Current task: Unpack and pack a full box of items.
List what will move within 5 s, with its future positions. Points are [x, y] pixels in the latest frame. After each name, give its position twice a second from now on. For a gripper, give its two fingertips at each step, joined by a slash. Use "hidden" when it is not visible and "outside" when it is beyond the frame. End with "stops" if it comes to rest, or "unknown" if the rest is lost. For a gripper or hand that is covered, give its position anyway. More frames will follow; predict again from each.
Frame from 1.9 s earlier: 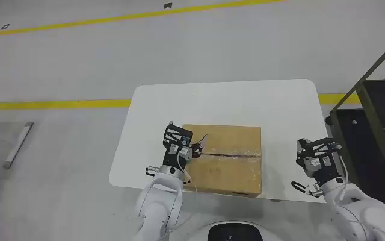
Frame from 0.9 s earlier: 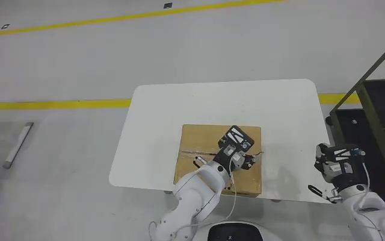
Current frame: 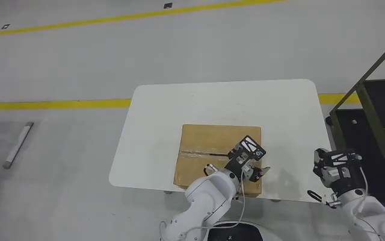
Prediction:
clear tape strip: [221, 154] [221, 154] [221, 154] [220, 154] [214, 154] [197, 151] [177, 149] [168, 148] stops
robot's left gripper: [239, 141]/[270, 172] [234, 143]/[263, 169] [236, 143]/[261, 165] [243, 148]/[256, 159] [245, 147]/[246, 147] [206, 133]/[206, 134] [157, 129]/[157, 129] [127, 127]/[128, 127] [97, 133]/[118, 134] [83, 133]/[129, 132] [188, 117]/[226, 136]
robot's right gripper: [314, 151]/[314, 150] [315, 151]/[315, 151] [314, 151]/[314, 151] [313, 150]/[313, 150] [306, 147]/[307, 147] [268, 147]/[269, 147] [253, 147]/[254, 147] [253, 145]/[254, 145] [255, 144]/[255, 143] [260, 140]/[260, 140] [293, 134]/[293, 134]

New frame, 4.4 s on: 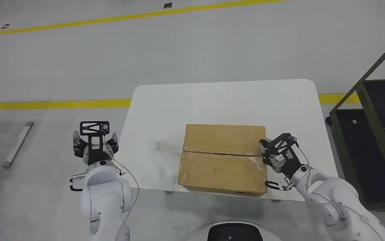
brown cardboard box: [224, 159] [224, 159] [224, 159] [224, 159] [224, 156] [224, 153] stops
robot's left gripper: [71, 137]/[118, 135] [170, 115]/[211, 129] [222, 135]/[251, 164] [215, 132]/[238, 162] [198, 108]/[222, 135] [194, 88]/[218, 112] [190, 90]/[216, 112] [184, 90]/[212, 111] [181, 106]/[213, 123] [174, 122]/[211, 138] [174, 123]/[212, 142]
robot's right gripper: [257, 143]/[257, 142] [284, 134]/[285, 134] [305, 138]/[306, 138] [307, 141]/[308, 141] [304, 142]/[304, 142] [292, 138]/[293, 138] [287, 132]/[288, 132] [260, 114]/[261, 114] [253, 111]/[253, 111] [267, 126]/[268, 126] [272, 154]/[279, 144]

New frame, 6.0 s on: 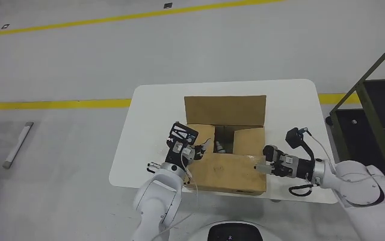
brown cardboard box: [224, 151] [226, 152] [227, 154] [227, 153] [223, 148] [221, 143] [221, 143] [221, 143] [221, 144] [221, 147] [222, 149]
robot's left gripper: [174, 123]/[212, 142] [174, 123]/[212, 142] [173, 122]/[211, 140] [168, 115]/[208, 131] [165, 113]/[205, 130] [179, 115]/[215, 138] [195, 123]/[226, 155] [201, 126]/[229, 161] [207, 135]/[234, 174] [189, 128]/[219, 161] [196, 121]/[228, 151]
robot's right gripper: [255, 170]/[264, 151] [253, 170]/[259, 157] [256, 192]/[258, 168] [255, 172]/[255, 171] [264, 147]/[264, 147] [263, 155]/[263, 154] [262, 156]/[262, 156] [273, 156]/[278, 129] [251, 161]/[254, 151] [252, 180]/[252, 180] [263, 159]/[263, 158]

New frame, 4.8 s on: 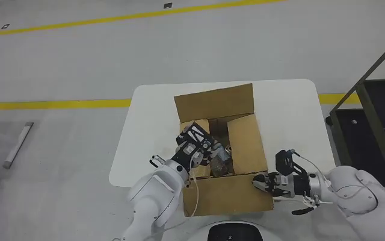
robot's left gripper: [188, 121]/[221, 151] [203, 128]/[232, 156] [197, 134]/[221, 159] [202, 141]/[205, 144] [205, 137]/[206, 137] [166, 119]/[192, 136] [143, 122]/[172, 141] [137, 116]/[171, 132] [169, 112]/[209, 130] [215, 135]/[250, 158] [223, 137]/[258, 155]
robot's right gripper: [251, 183]/[251, 183] [284, 142]/[284, 142] [279, 143]/[279, 143] [271, 141]/[271, 141] [258, 145]/[258, 144] [253, 147]/[253, 147] [254, 146]/[254, 146] [275, 127]/[275, 127] [303, 134]/[303, 134] [298, 143]/[298, 143] [293, 146]/[293, 146]

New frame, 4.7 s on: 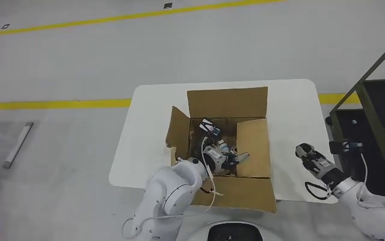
robot's left gripper: [215, 135]/[250, 157] [232, 142]/[264, 147] [230, 156]/[257, 153] [240, 155]/[266, 152] [258, 137]/[286, 140] [283, 141]/[316, 151] [288, 149]/[322, 163] [284, 152]/[317, 168] [244, 142]/[278, 158] [210, 144]/[243, 157] [209, 144]/[242, 157]
robot's right gripper: [295, 147]/[295, 146] [289, 149]/[289, 149] [278, 157]/[279, 157] [270, 158]/[270, 158] [285, 143]/[299, 139] [328, 115]/[332, 120] [308, 125]/[316, 129] [296, 131]/[304, 133] [300, 142]/[301, 142] [301, 146]/[301, 146] [300, 146]/[300, 146]

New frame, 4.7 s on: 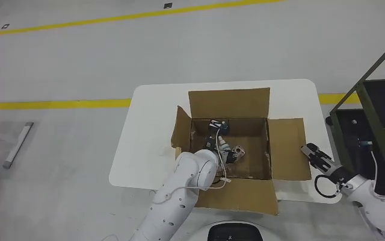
brown cardboard box: [230, 149] [230, 149] [229, 149] [230, 149] [230, 149] [230, 149] [234, 147] [242, 146] stops
clear plastic water bottle: [215, 157] hidden hidden hidden hidden [214, 158] [216, 147] [214, 133] [182, 119] [152, 127] [157, 136]
small white and blue spray bottle: [227, 151] [227, 151] [227, 151] [227, 151] [227, 151] [227, 151] [229, 151] [235, 150] stops
round metal flange: [238, 151] [238, 151] [238, 151] [238, 151] [238, 151] [238, 151] [241, 151] [247, 149] stops
robot's left gripper: [209, 144]/[242, 157] [206, 146]/[239, 158] [198, 148]/[230, 153] [199, 152]/[224, 155] [196, 155]/[225, 158] [205, 156]/[220, 157] [210, 144]/[225, 145] [208, 129]/[225, 130] [177, 113]/[195, 113] [145, 122]/[164, 121] [157, 147]/[173, 146]
robot's right gripper: [300, 146]/[300, 147] [299, 146]/[299, 146] [300, 144]/[300, 144] [302, 144]/[302, 144] [301, 144]/[301, 144] [300, 143]/[302, 144] [302, 138]/[302, 138] [313, 118]/[324, 121] [312, 111]/[333, 106] [258, 146]/[282, 131] [257, 146]/[281, 132]

